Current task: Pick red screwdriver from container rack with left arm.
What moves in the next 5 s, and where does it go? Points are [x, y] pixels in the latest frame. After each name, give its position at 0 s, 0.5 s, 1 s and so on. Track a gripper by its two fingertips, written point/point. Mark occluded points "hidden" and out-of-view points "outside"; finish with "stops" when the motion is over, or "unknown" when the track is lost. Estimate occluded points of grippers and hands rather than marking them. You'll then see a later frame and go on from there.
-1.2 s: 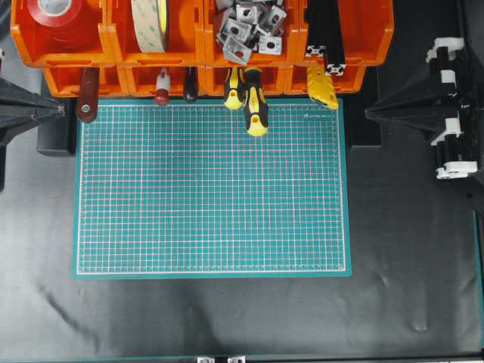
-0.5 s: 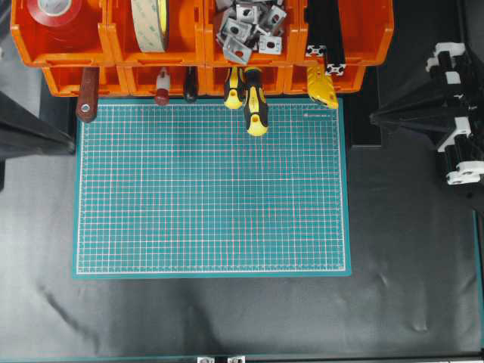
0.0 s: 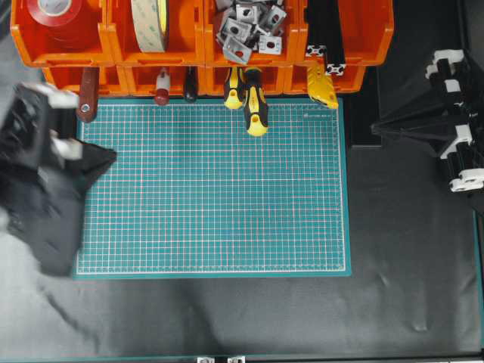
red screwdriver: [163, 67] [163, 67] [163, 67] [163, 67] [163, 67] [163, 67] [163, 67] [164, 71] [169, 94] [167, 191] [204, 206]
robot's left gripper: [115, 151]/[115, 156] [159, 140]/[158, 144] [169, 129]/[168, 133] [170, 105]/[170, 131] [171, 85]/[170, 134] [162, 67]/[163, 118] [165, 70]/[165, 117] [165, 83]/[165, 105] [175, 118]/[175, 136] [152, 225]/[149, 242] [192, 275]/[184, 286]
robot's right gripper: [378, 134]/[377, 125] [389, 132]/[388, 123] [388, 135]/[387, 126] [393, 133]/[392, 125] [402, 133]/[401, 124] [402, 133]/[401, 124] [402, 133]/[401, 124] [403, 132]/[401, 124] [405, 132]/[404, 123] [415, 129]/[413, 120] [455, 104]/[451, 96]

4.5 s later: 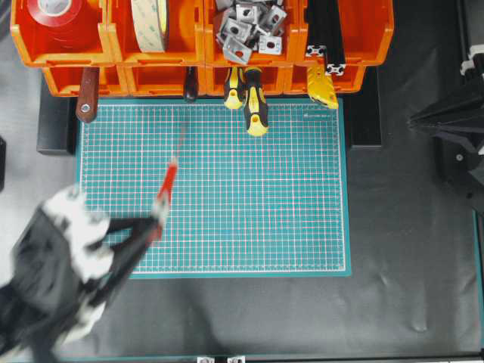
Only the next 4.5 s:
red screwdriver: [166, 191] [204, 206] [232, 215] [229, 204] [230, 199] [236, 203] stops
robot's left gripper: [152, 222]/[149, 239] [191, 275]/[184, 286] [225, 239]/[216, 248] [226, 222]/[217, 232] [222, 214]/[210, 228] [208, 205]/[190, 244] [149, 182]/[146, 242] [18, 99]/[10, 168] [8, 91]/[0, 158] unknown
robot's right gripper: [415, 129]/[413, 120] [454, 105]/[450, 96] [443, 110]/[439, 102] [439, 113]/[436, 104] [437, 114]/[434, 106] [434, 114]/[431, 106] [429, 117]/[426, 109] [420, 119]/[419, 111] [416, 115]/[415, 107] unknown

